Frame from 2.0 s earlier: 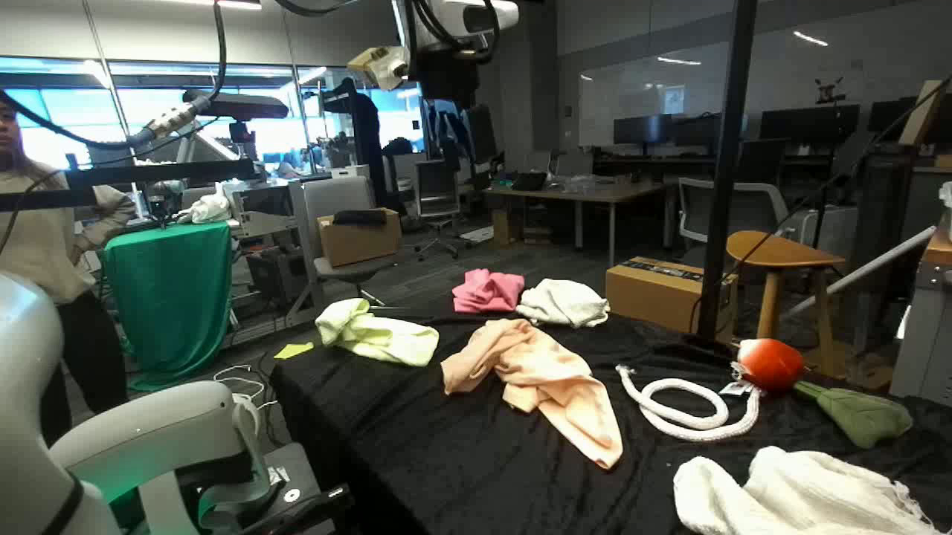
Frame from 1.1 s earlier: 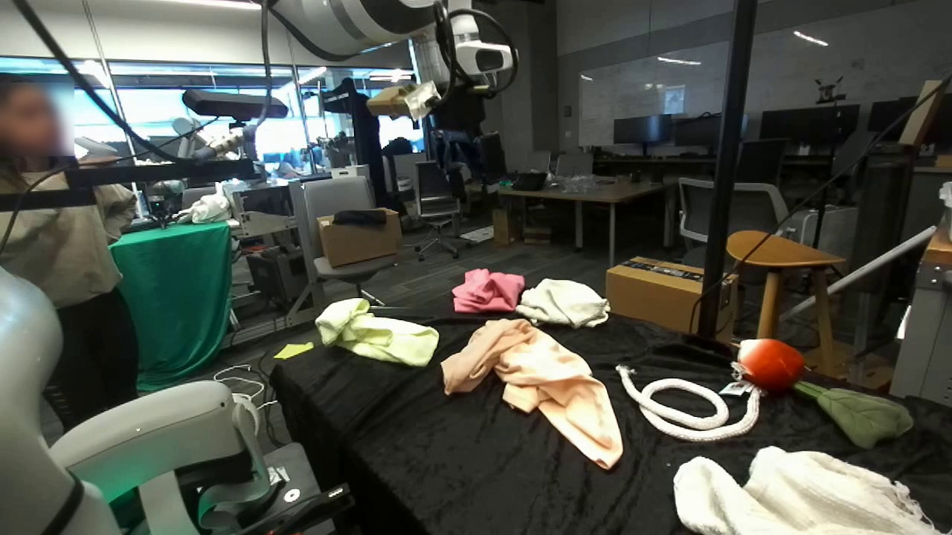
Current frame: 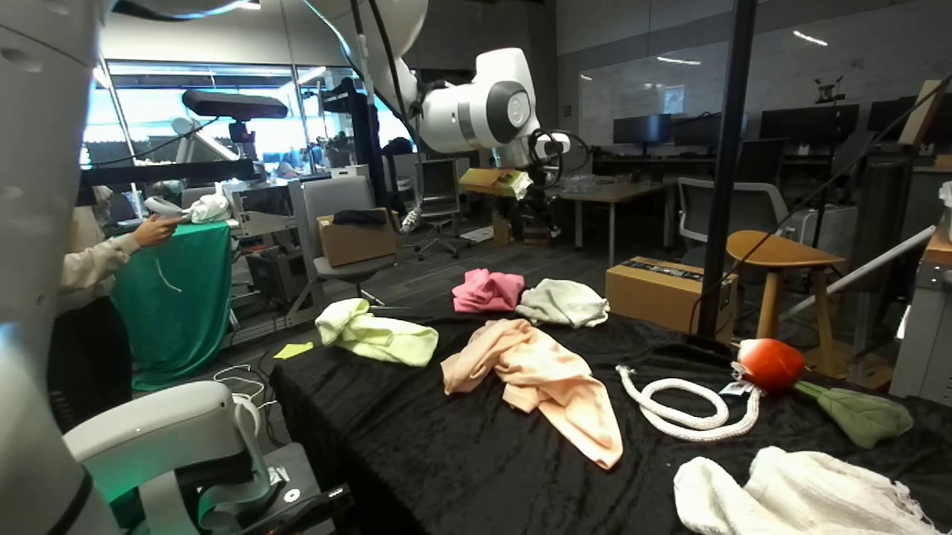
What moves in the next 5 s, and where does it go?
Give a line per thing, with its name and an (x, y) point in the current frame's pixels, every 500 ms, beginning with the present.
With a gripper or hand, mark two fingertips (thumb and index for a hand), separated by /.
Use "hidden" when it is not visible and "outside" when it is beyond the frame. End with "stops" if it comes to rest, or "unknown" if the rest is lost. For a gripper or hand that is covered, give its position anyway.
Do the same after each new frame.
small white towel: (564, 303) (564, 303) (564, 304) (564, 305) (564, 305) (563, 301) (563, 286) (569, 261) (598, 268) (628, 275) (671, 325)
operator's hand: (170, 218)/(186, 220) (177, 238)/(193, 239) (180, 245)/(193, 249) (181, 250)/(193, 256) outside outside outside outside outside outside outside
gripper: (554, 246)/(520, 238) (562, 277)/(530, 268) (567, 299)/(537, 289) (573, 310)/(543, 301) (568, 306)/(549, 300) (561, 303)/(555, 301) (564, 273)/(558, 272) (570, 240)/(564, 239) (576, 237)/(569, 236) (611, 251)/(605, 249) (666, 297)/(658, 291)

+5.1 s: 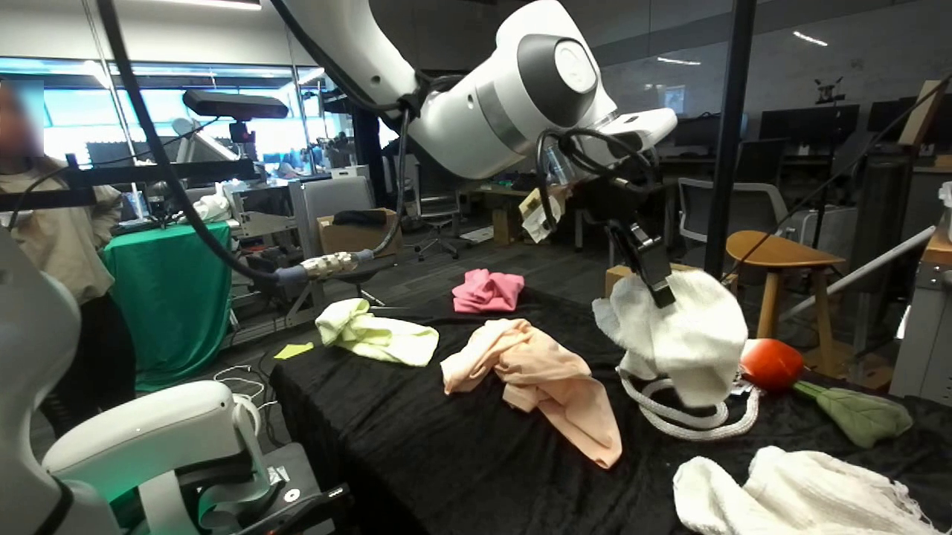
small white towel: (677, 333) (668, 410) stops
large white towel: (797, 501) (797, 501) (797, 501) (797, 501) (797, 501) (797, 501) (799, 502) (802, 503) (811, 501) (825, 439) (767, 354)
gripper: (667, 302)/(658, 295) (674, 322)/(653, 300) (718, 388)/(695, 350) (753, 501)/(737, 439) outside/(764, 510) outside outside outside outside (837, 427)/(832, 418) (746, 300)/(741, 295)

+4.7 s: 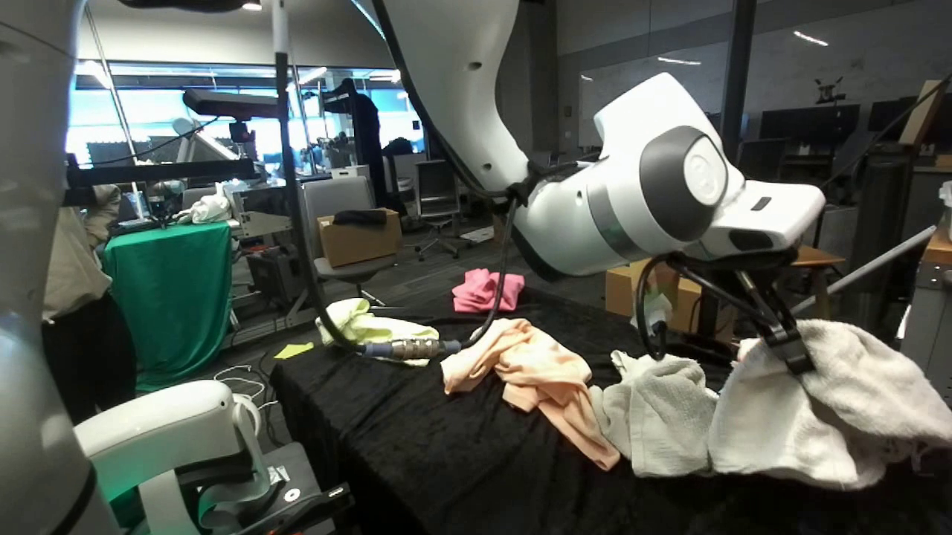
large white towel: (826, 406) (738, 328) (725, 334) (718, 347) (712, 358) stops
peach cloth: (537, 380) (537, 380) (537, 380) (537, 380) (537, 380) (537, 380) (537, 381) (538, 382) (541, 380) (560, 372) (601, 357)
operator's hand: outside (40, 233)/(49, 244) (42, 225)/(56, 233) (43, 216)/(63, 221) (47, 212)/(72, 215) (61, 240)/(90, 248) (70, 249)/(92, 257) (74, 251)/(89, 258) (73, 248)/(85, 256) outside outside
gripper: (804, 373)/(799, 365) (725, 287)/(720, 282) (698, 291)/(692, 284) (690, 304)/(667, 283) (588, 298)/(560, 278) (514, 316)/(484, 295) (519, 358)/(485, 335) (522, 365)/(494, 345) (516, 353)/(508, 347) (544, 330)/(541, 327) (600, 281)/(597, 277)

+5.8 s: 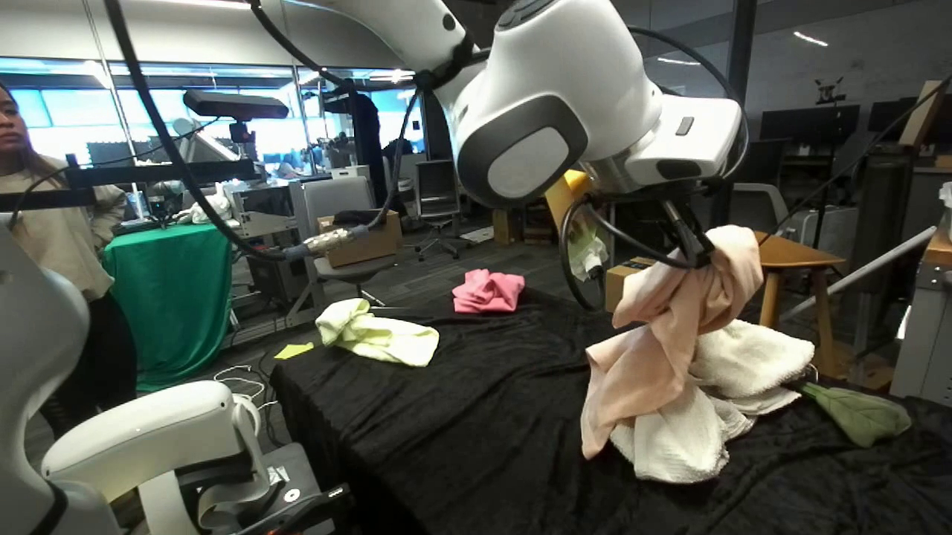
peach cloth: (666, 331) (669, 352) (672, 373) (700, 391) stops
operator's hand: outside outside outside outside (36, 169)/(59, 174) outside outside outside (151, 191)/(166, 191) (157, 197)/(173, 197) (164, 202)/(181, 202)
gripper: (704, 264)/(700, 259) (751, 384)/(747, 378) (702, 348)/(688, 327) (715, 308)/(682, 274) (671, 267)/(634, 247) (586, 244)/(550, 233) (529, 230)/(492, 226) (510, 238)/(473, 235) (500, 245)/(465, 242) (485, 255)/(451, 251) (475, 266)/(442, 261)

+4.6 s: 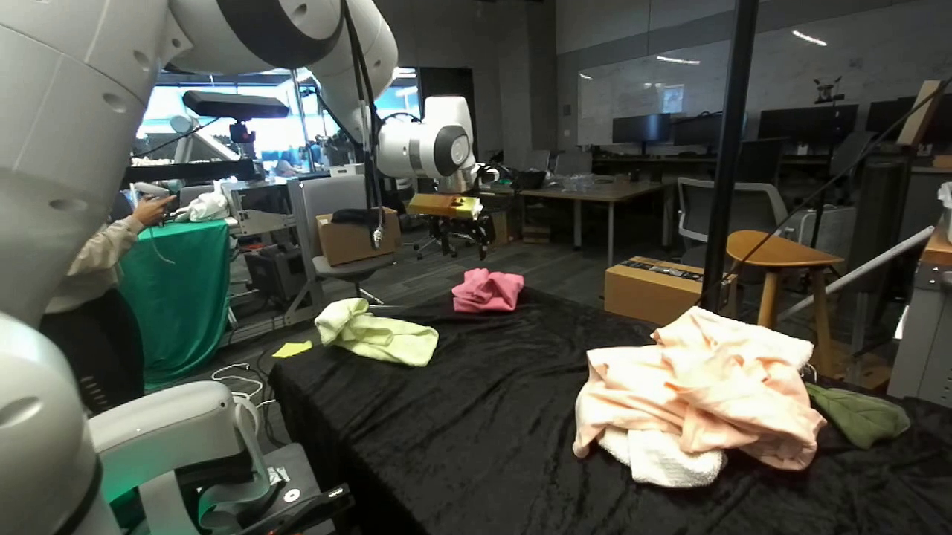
operator's hand: (158, 198)/(174, 198) (166, 203)/(182, 203) (171, 213)/(186, 213) outside outside outside (174, 224)/(181, 229) outside outside outside outside
gripper: (482, 257)/(448, 253) (474, 267)/(441, 263) (479, 269)/(447, 265) (489, 281)/(456, 279) (493, 285)/(461, 282) (509, 277)/(477, 279) (522, 266)/(491, 272) (526, 270)/(495, 276) (523, 275)/(493, 277) (513, 283)/(484, 281) (507, 287)/(478, 283)

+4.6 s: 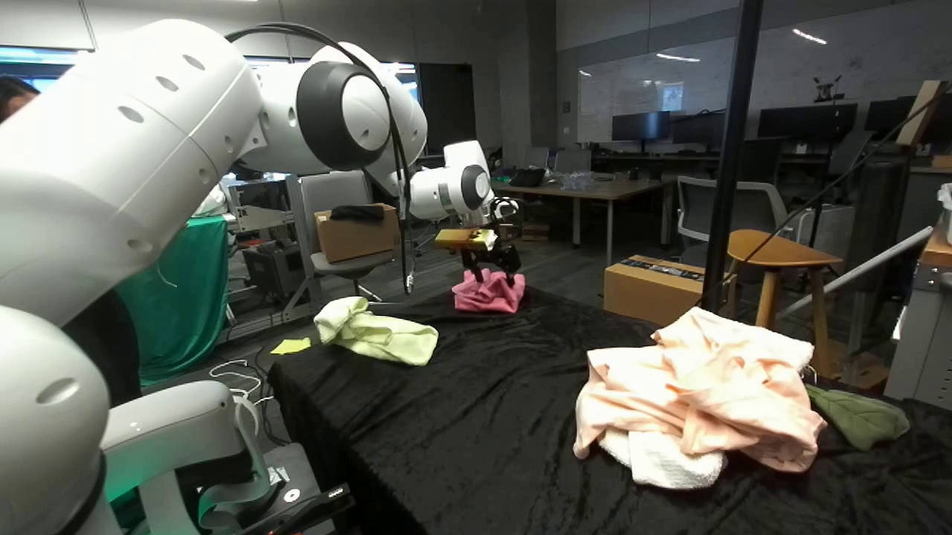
pink cloth: (488, 293) (488, 293) (487, 292) (488, 287) (509, 273) (544, 264) (589, 267) (642, 282) (666, 301) (681, 325) (692, 339)
gripper: (511, 284)/(482, 282) (505, 288)/(479, 284) (497, 290)/(488, 288) (500, 277)/(497, 277) (523, 246)/(519, 247) (550, 217)/(547, 218) (585, 208)/(582, 208) (650, 232)/(648, 231) (694, 272)/(692, 271) (701, 292)/(691, 285) (693, 284)/(671, 272)

